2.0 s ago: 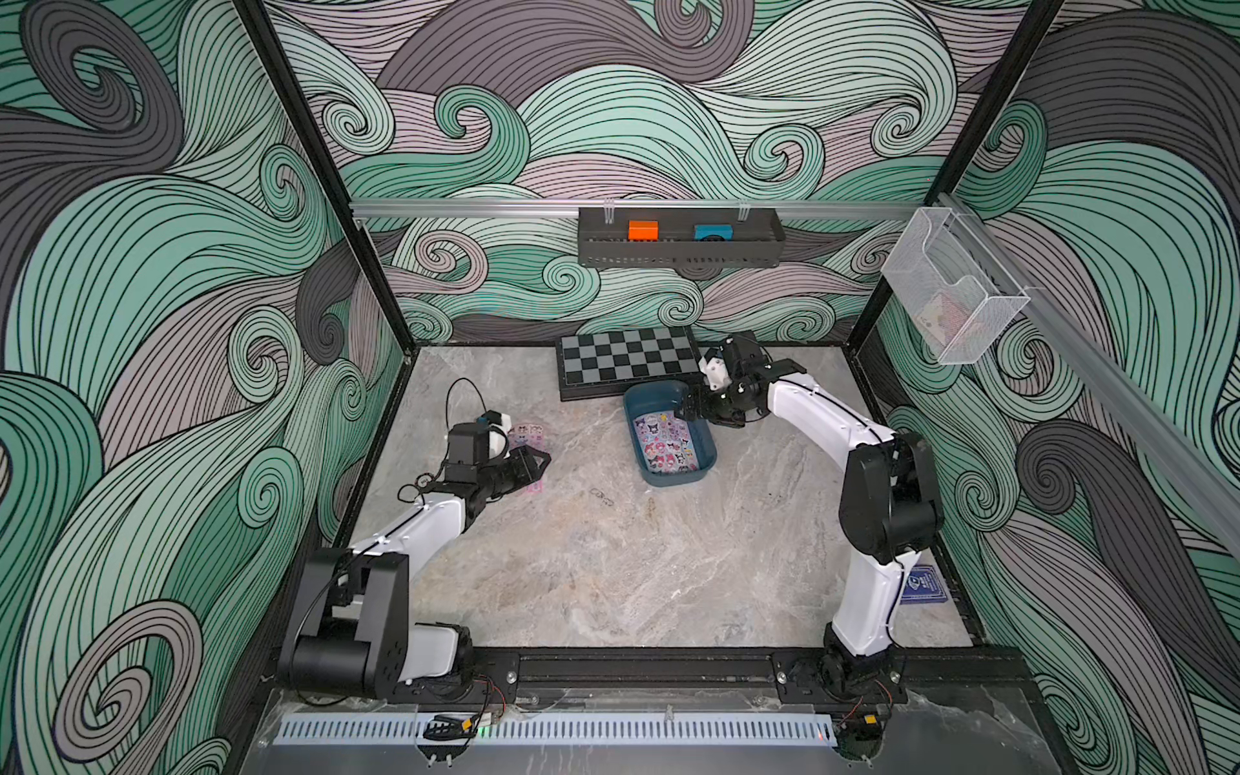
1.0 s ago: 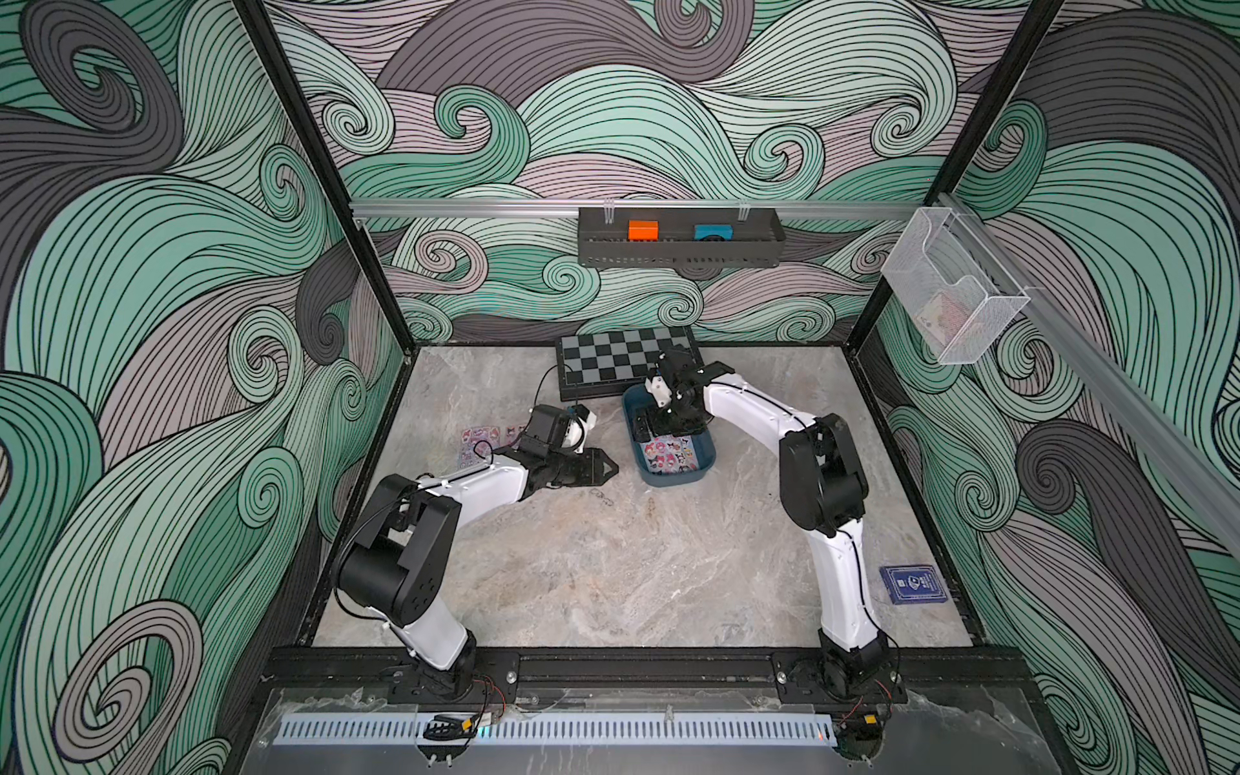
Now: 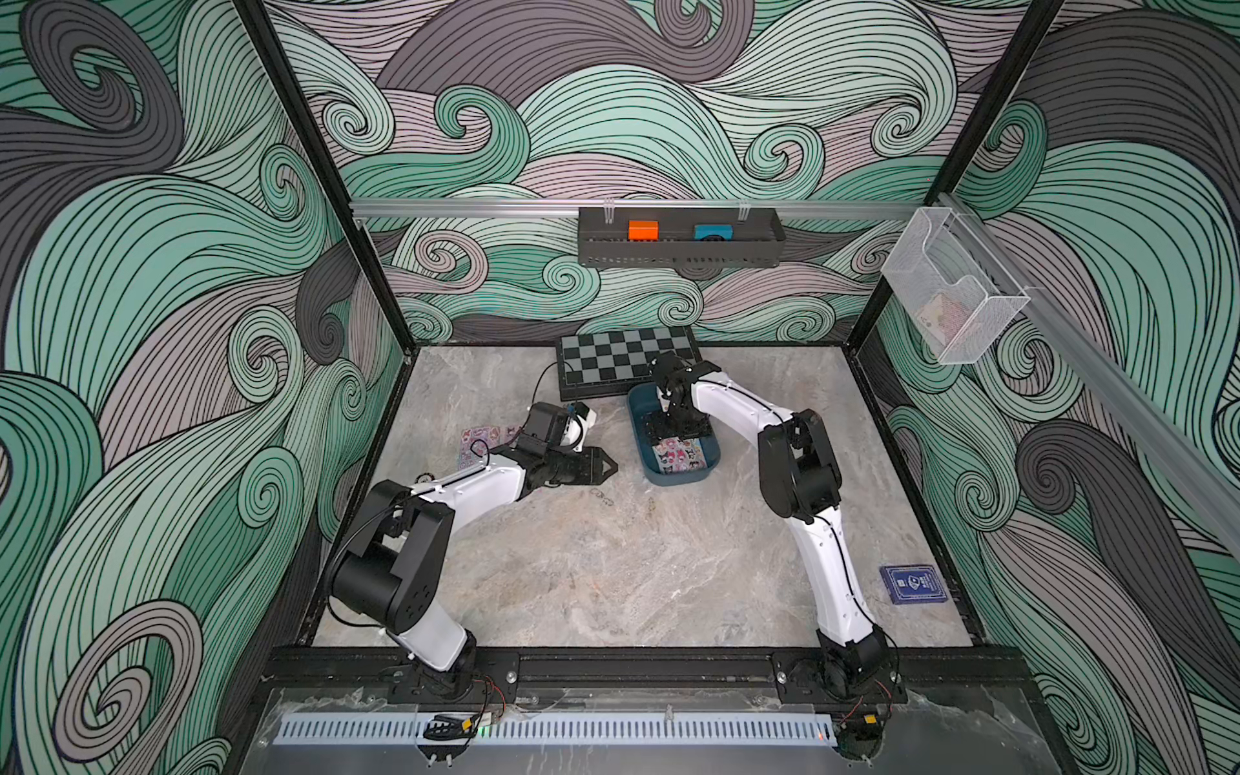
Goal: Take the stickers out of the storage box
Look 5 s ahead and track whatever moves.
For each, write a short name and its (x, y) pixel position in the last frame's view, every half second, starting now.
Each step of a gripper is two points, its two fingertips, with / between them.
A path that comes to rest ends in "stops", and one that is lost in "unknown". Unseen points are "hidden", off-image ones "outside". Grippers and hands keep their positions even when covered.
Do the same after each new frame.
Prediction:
purple and pink sticker sheet: (674, 442) (682, 440) (684, 436) (682, 427) (676, 417) (647, 407) (637, 397) (619, 395) (603, 386) (599, 359) (601, 358)
left gripper: (618, 463)/(612, 473) (618, 465)/(612, 475) (618, 467)/(612, 475) (614, 458)/(608, 467) (614, 451)/(608, 461) (645, 432)/(643, 442) (649, 430)/(647, 438) (633, 427)/(631, 432) (618, 417)/(616, 420) (614, 390)/(612, 394) (617, 389)/(615, 393)
right gripper: (653, 442)/(655, 428) (666, 440)/(666, 428) (674, 436)/(674, 426) (672, 424)/(672, 415) (666, 413)/(666, 405) (637, 403)/(639, 395) (630, 399)/(632, 391) (633, 399)/(639, 386) (636, 395)/(645, 377) (632, 377)/(633, 358) (627, 369)/(625, 346)

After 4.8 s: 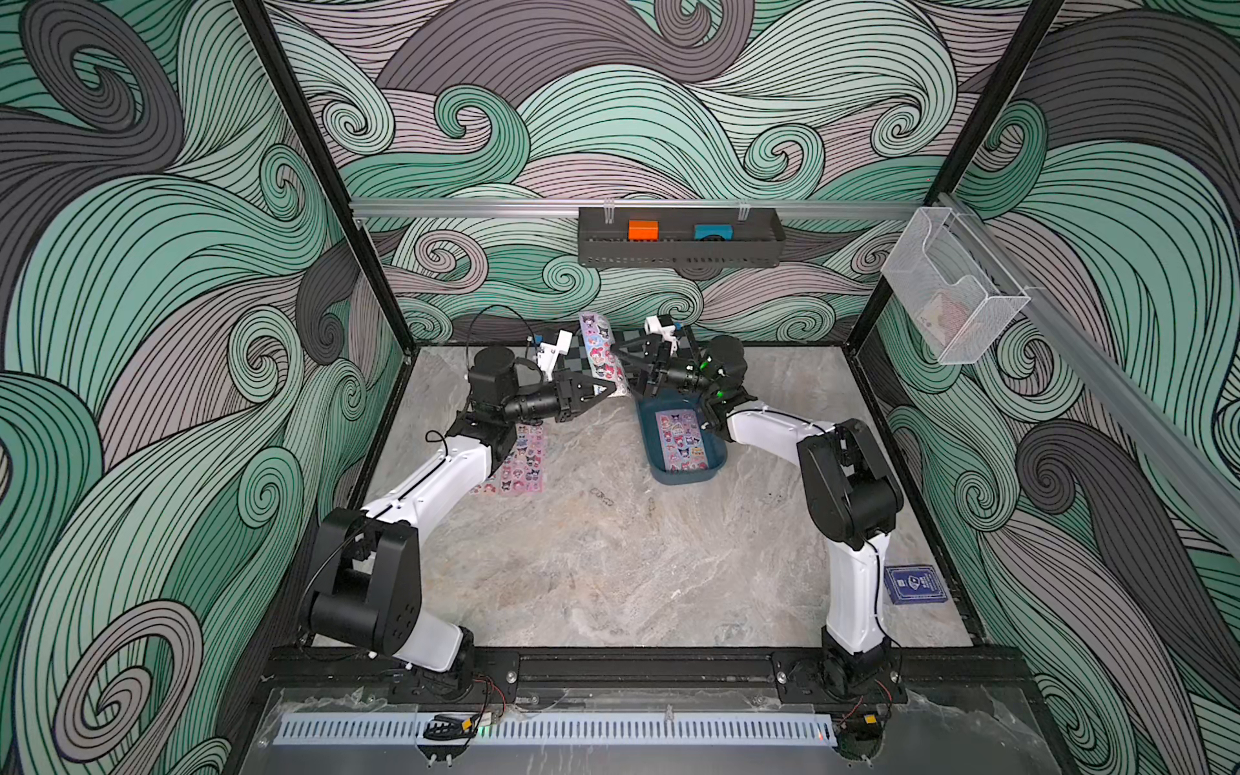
purple and pink sticker sheet: (601, 351) (603, 368) (609, 365) (615, 363) (618, 372) (581, 395) (575, 443) (572, 465) (570, 463) stops
left gripper: (616, 386)/(614, 389) (618, 395)/(616, 399) (618, 394)/(616, 398) (618, 393)/(616, 397) (613, 398)/(611, 405) (562, 430)/(556, 440) (553, 449)/(547, 458) (548, 455)/(541, 467) stops
right gripper: (622, 370)/(614, 349) (635, 368)/(641, 341) (635, 365)/(636, 343) (635, 363)/(631, 345) (626, 369)/(622, 360) (579, 389)/(579, 384) (577, 434)/(577, 428) (578, 456)/(578, 451) (577, 455)/(578, 449) stops

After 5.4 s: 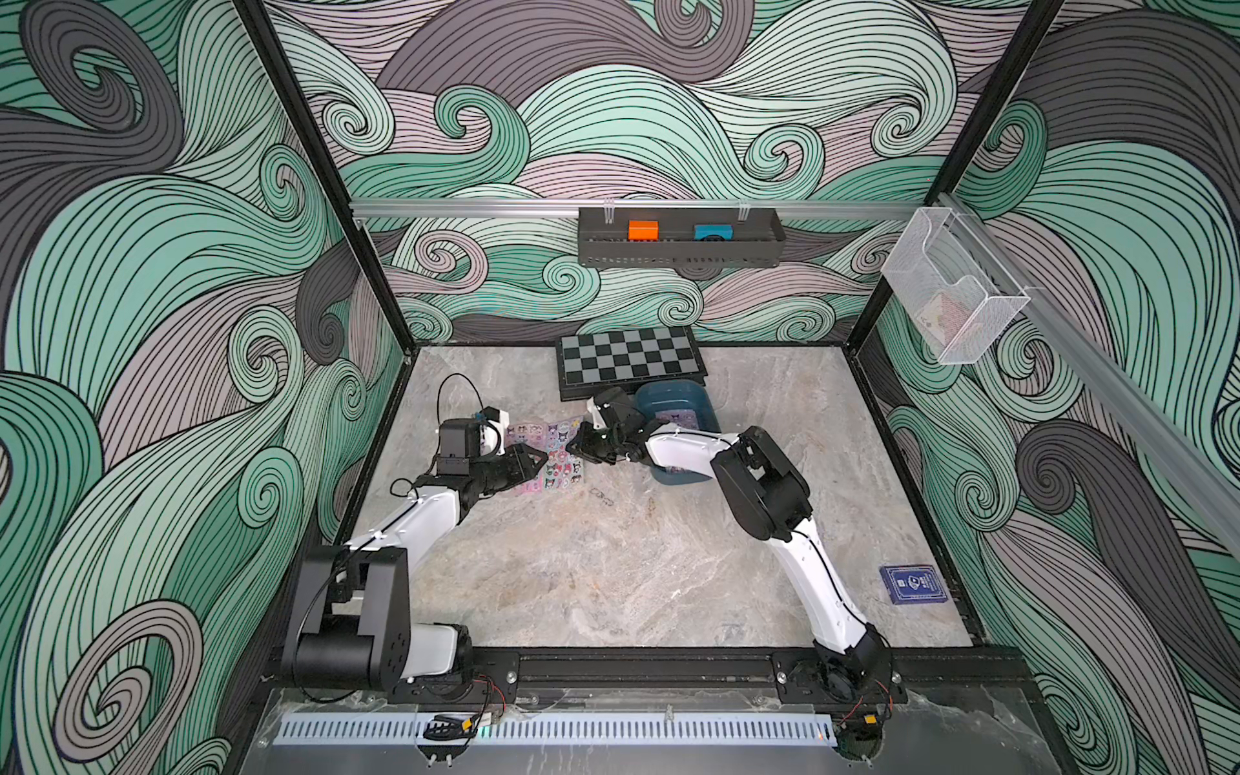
left gripper: (548, 455)/(541, 467) (548, 455)/(542, 467) (549, 455)/(542, 467) (552, 456)/(544, 467) (561, 458)/(555, 469) (574, 460)/(566, 471) stops
right gripper: (566, 449)/(570, 444) (570, 447)/(577, 437) (581, 439)/(590, 425) (622, 414)/(625, 398) (658, 415)/(662, 398) (653, 430)/(655, 413) (653, 439)/(653, 423) (658, 441)/(658, 427) (664, 441)/(664, 430) (671, 439)/(671, 430) (676, 429)/(676, 422)

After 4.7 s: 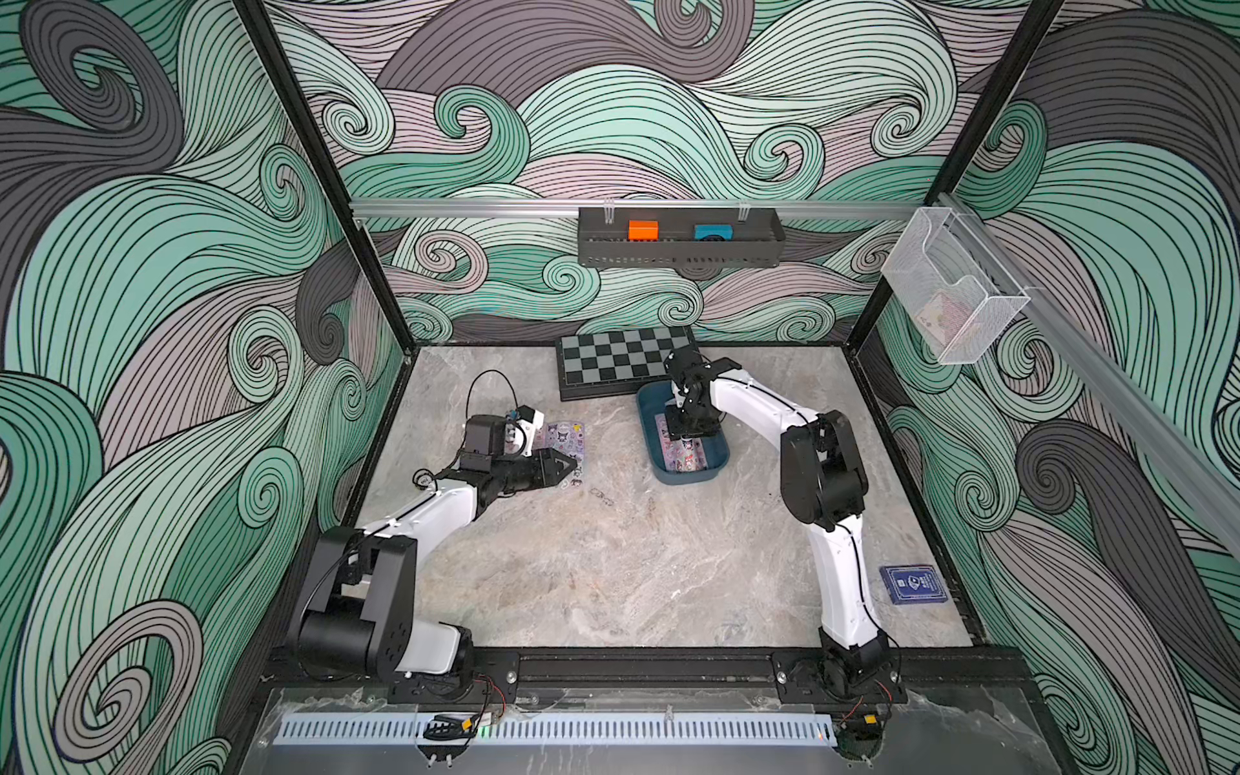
multicolored sticker sheet: (688, 438) (690, 435) (690, 431) (687, 417) (665, 406) (645, 402) (641, 405) (640, 403) (626, 386) (613, 369) (608, 362)
left gripper: (577, 459)/(570, 471) (578, 460)/(570, 471) (581, 462)/(573, 472) (585, 463)/(578, 473) (608, 430)/(602, 440) (628, 413)/(622, 423) (640, 417)/(634, 426) (642, 416)/(638, 422) (630, 400)/(627, 404) (619, 383)/(617, 387) (613, 376)/(611, 382)
right gripper: (672, 436)/(672, 428) (677, 427)/(677, 419) (681, 420)/(681, 413) (682, 409)/(682, 401) (661, 401)/(662, 393) (643, 399)/(644, 391) (637, 399)/(639, 392) (634, 399)/(636, 391) (621, 384)/(622, 376) (607, 369)/(609, 361) (596, 362)/(598, 355)

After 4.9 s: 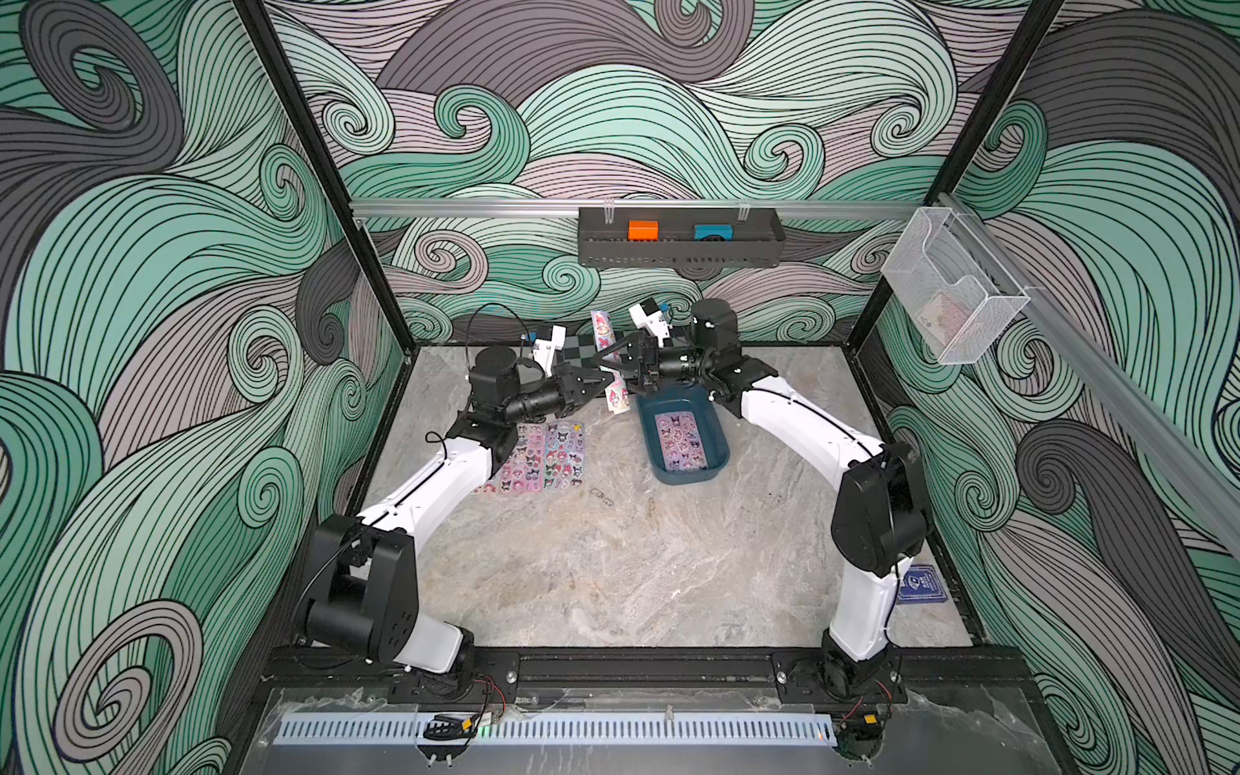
multicolored sticker sheet: (608, 362) (603, 362) (600, 371) (601, 377) (600, 385) (598, 408) (597, 439) (605, 450) stops
left gripper: (614, 376)/(612, 382) (608, 376)/(606, 382) (595, 385)/(592, 391) (590, 393)/(585, 400) (591, 401)/(585, 409) (586, 418)/(580, 427) (579, 439)/(571, 451) (575, 451)/(568, 463) stops
right gripper: (597, 362)/(599, 355) (594, 361)/(595, 355) (603, 364)/(604, 358) (610, 372)/(611, 366) (612, 384)/(613, 378) (609, 405)/(611, 399) (604, 431)/(606, 425) (614, 443)/(616, 437) stops

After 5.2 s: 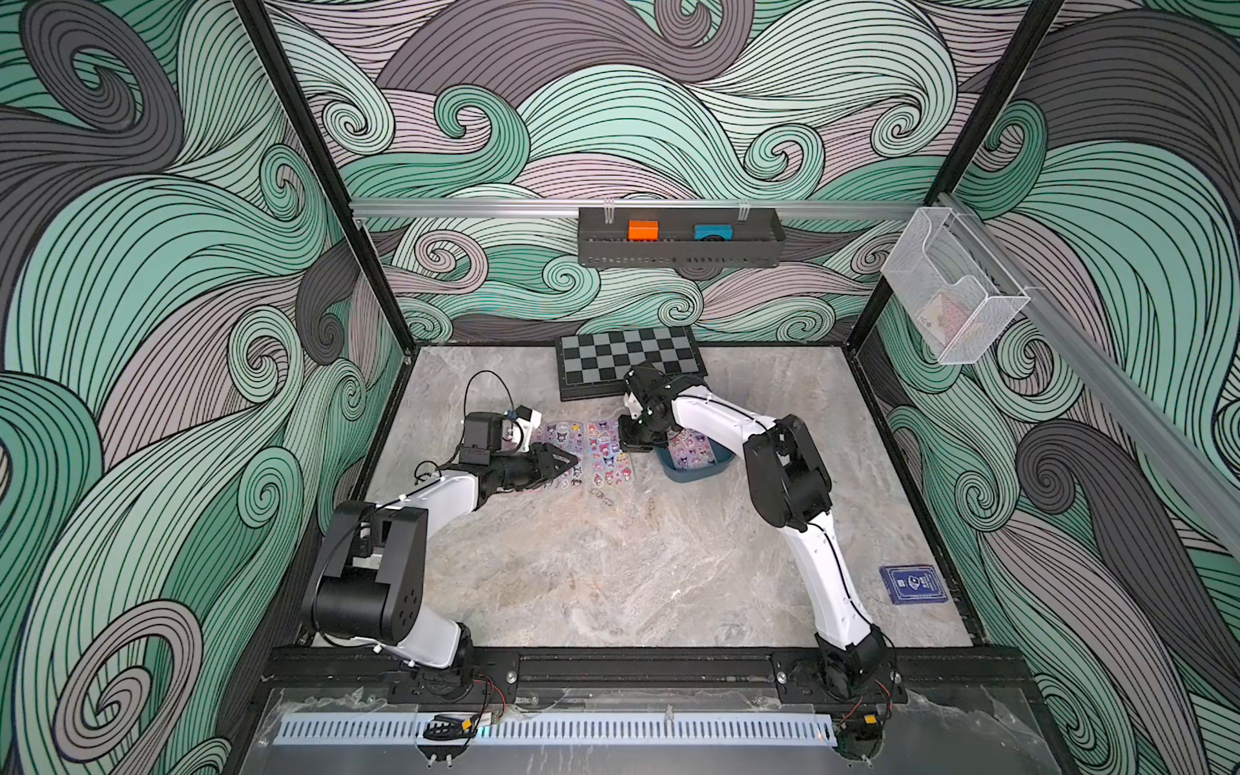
left gripper: (579, 457)/(572, 469) (580, 458)/(572, 470) (581, 459)/(573, 470) (581, 459)/(573, 471) (581, 459)/(573, 471) (579, 455)/(572, 467) (579, 455)/(572, 467) (581, 457)/(573, 468) (596, 453)/(588, 465) (621, 446)/(614, 457) (660, 431)/(654, 441)
right gripper: (622, 449)/(620, 440) (637, 436)/(637, 424) (653, 422)/(654, 408) (668, 409)/(670, 391) (665, 428)/(668, 411) (665, 440)/(661, 422) (672, 438)/(668, 428) (679, 430)/(677, 421) (684, 421)/(682, 414) stops

